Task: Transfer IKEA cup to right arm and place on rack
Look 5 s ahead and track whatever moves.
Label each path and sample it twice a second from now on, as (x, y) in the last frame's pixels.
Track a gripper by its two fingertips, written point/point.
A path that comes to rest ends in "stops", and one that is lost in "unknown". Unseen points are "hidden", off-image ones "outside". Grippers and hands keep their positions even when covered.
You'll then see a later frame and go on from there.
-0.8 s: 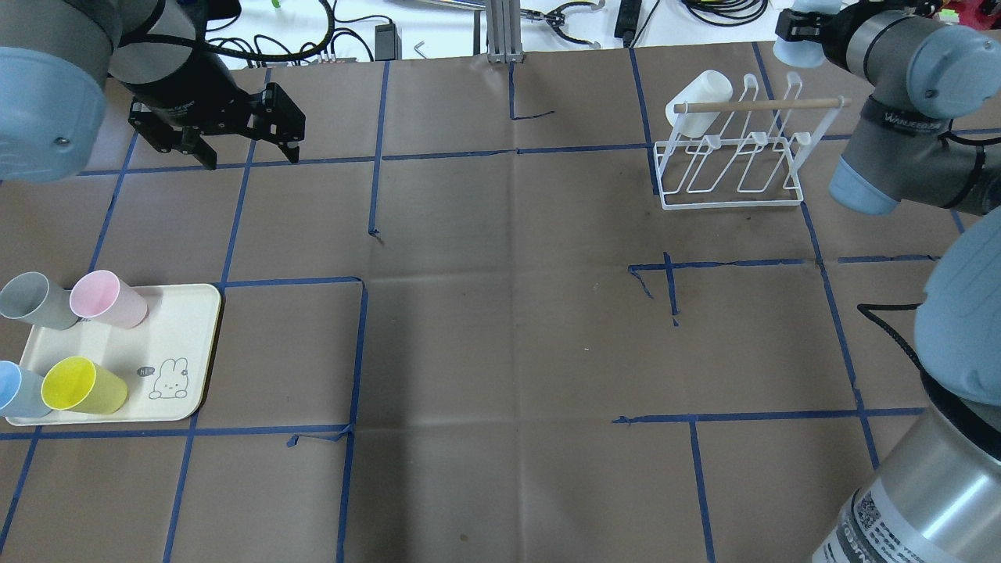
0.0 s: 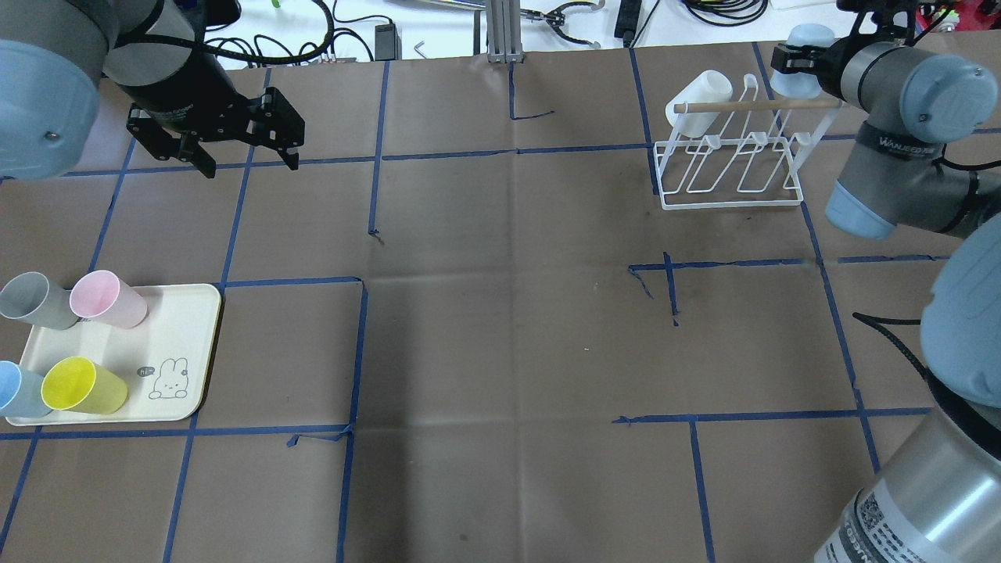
light blue cup: (802, 61) (791, 78) (780, 96) hidden hidden hidden hidden hidden hidden hidden hidden
robot's right gripper: (782, 49)/(824, 49) (777, 51)/(835, 52) (791, 19)/(854, 19) (771, 11)/(839, 13) (711, 46)/(782, 52) (685, 127)/(765, 135) (680, 184)/(768, 184) stops

